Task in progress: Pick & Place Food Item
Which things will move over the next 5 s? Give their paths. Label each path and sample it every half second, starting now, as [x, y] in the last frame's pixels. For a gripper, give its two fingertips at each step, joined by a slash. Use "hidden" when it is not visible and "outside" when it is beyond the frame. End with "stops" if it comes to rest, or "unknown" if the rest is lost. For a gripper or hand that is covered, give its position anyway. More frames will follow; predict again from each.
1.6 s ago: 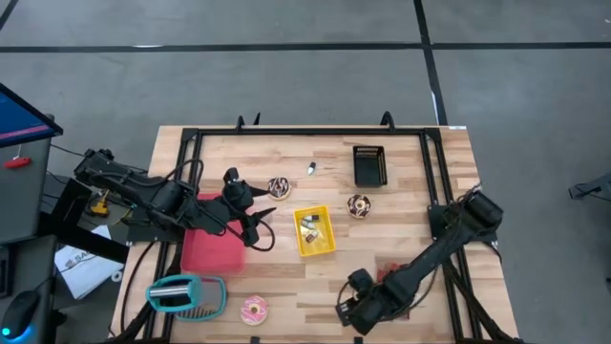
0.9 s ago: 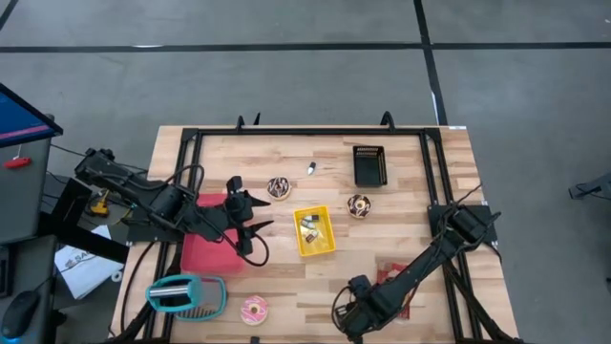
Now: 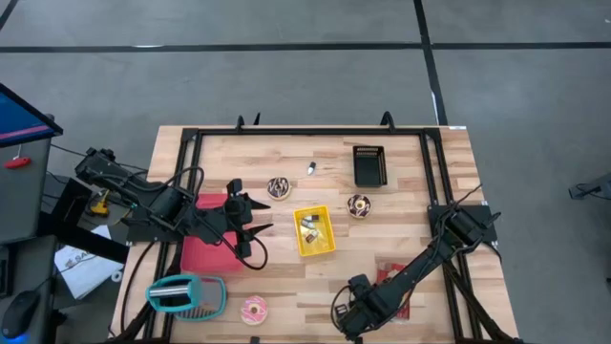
robot's right gripper: [361, 313]/[367, 311] [342, 300]/[342, 300] [345, 310]/[348, 308] [358, 332]/[371, 321] [360, 331]/[373, 321] [357, 333]/[370, 324] [358, 335]/[369, 328] [363, 328]/[366, 326] [353, 318]/[356, 315] [321, 271]/[324, 269] [307, 222]/[310, 220]

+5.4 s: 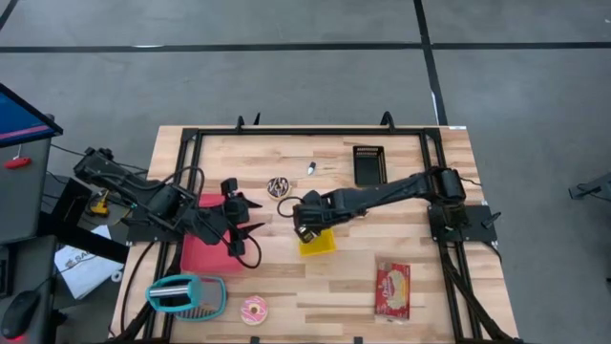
robot's left gripper: [262, 206]/[264, 222] [255, 195]/[257, 210] [254, 188]/[257, 203] [256, 157]/[264, 170] [257, 143]/[267, 154] [258, 145]/[268, 156] [259, 150]/[268, 162] stops
robot's right gripper: [314, 220]/[317, 218] [312, 221]/[317, 217] [311, 211]/[316, 206] [334, 179]/[333, 173] [314, 154]/[311, 148] [317, 158]/[313, 152] [315, 166]/[310, 160] [313, 168]/[309, 163] [312, 169]/[310, 164] [307, 150]/[307, 150] [309, 151]/[309, 151]

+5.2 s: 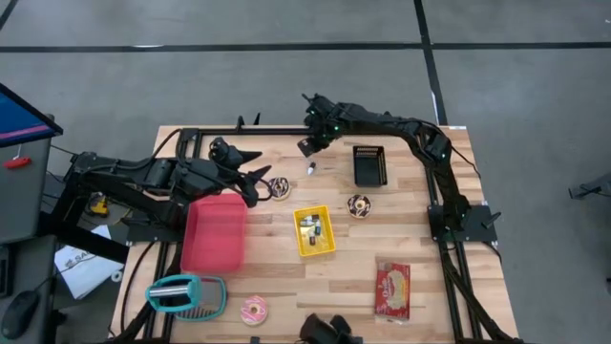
robot's left gripper: [263, 153]/[271, 165] [262, 155]/[270, 167] [277, 158]/[280, 160] [302, 158]/[302, 158] [314, 154]/[314, 154] [311, 159]/[311, 159] [310, 161]/[310, 161] [309, 162]/[309, 162] [316, 158]/[316, 158] [308, 164]/[308, 164] [310, 147]/[310, 147]
robot's right gripper: [308, 150]/[308, 150] [311, 166]/[311, 166] [322, 150]/[322, 150] [336, 158]/[336, 158] [335, 171]/[335, 171] [340, 173]/[340, 173] [339, 177]/[339, 177] [339, 181]/[339, 181] [338, 185]/[338, 185] [333, 182]/[333, 182] [362, 169]/[362, 169]

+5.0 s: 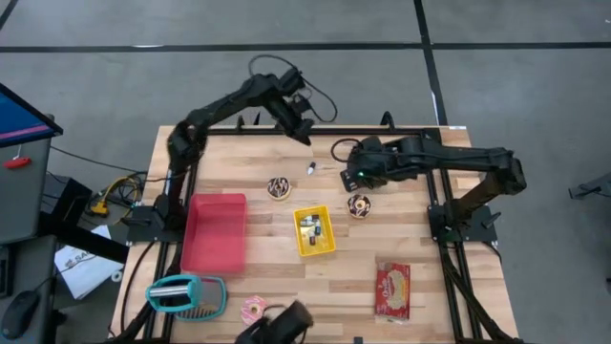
black plastic basket: [369, 166] [369, 166] [369, 166] [369, 166] [369, 166] [370, 161] [347, 148] [327, 140] [320, 144] [314, 147] [307, 151]
robot's left gripper: [310, 147]/[310, 147] [280, 144]/[280, 144] [266, 160]/[266, 160] [262, 162]/[262, 162] [261, 164]/[261, 164] [261, 164]/[261, 164] [262, 166]/[262, 166] [263, 169]/[263, 169] [264, 175]/[264, 175] [265, 182]/[265, 182] [264, 191]/[264, 191]
robot's right gripper: [362, 169]/[362, 169] [366, 168]/[366, 168] [355, 158]/[358, 158] [350, 166]/[358, 164] [350, 168]/[357, 166] [355, 164]/[356, 164] [336, 149]/[337, 149] [314, 142]/[314, 142] [293, 141]/[293, 141] [299, 139]/[299, 139] [299, 153]/[299, 153]

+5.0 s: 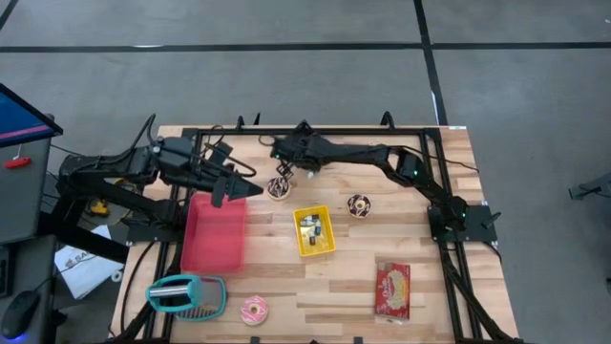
small white bottle with dark cap: [311, 172] [321, 185] [331, 198] [337, 207] [339, 209] [339, 210] [339, 210] [339, 210] [339, 210] hidden hidden
black plastic basket: [307, 151] [327, 147] [346, 142] [358, 144] [359, 157] [362, 163] stops
robot's left gripper: [264, 191]/[264, 191] [263, 199]/[263, 199] [264, 196]/[264, 196] [264, 194]/[264, 194] [262, 201]/[262, 201] [262, 202]/[262, 202] [262, 202]/[262, 202] [262, 202]/[262, 202] [261, 202]/[261, 203] [264, 206]/[265, 216] [267, 208]/[268, 220]
robot's right gripper: [299, 153]/[299, 153] [300, 166]/[300, 166] [333, 131]/[333, 131] [352, 143]/[352, 143] [349, 159]/[349, 159] [353, 161]/[353, 161] [346, 161]/[348, 161] [340, 151]/[346, 151] [328, 194]/[330, 188] [341, 206]/[341, 198] [347, 217]/[344, 204]

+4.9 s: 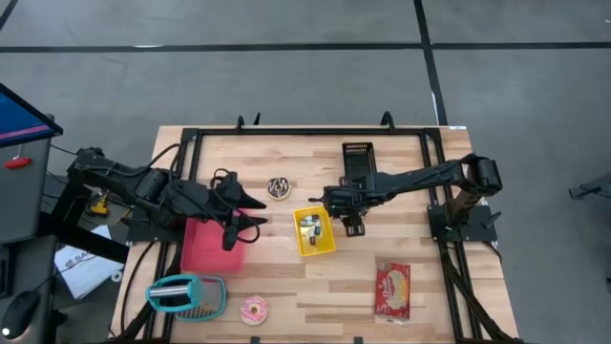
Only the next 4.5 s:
robot's right gripper: [345, 217]/[343, 203] [343, 216]/[341, 203] [341, 218]/[338, 206] [338, 219]/[336, 207] [339, 216]/[338, 211] [341, 205]/[340, 202] [324, 192]/[324, 189] [307, 226]/[307, 222] [315, 224]/[316, 221] [311, 227]/[313, 221]

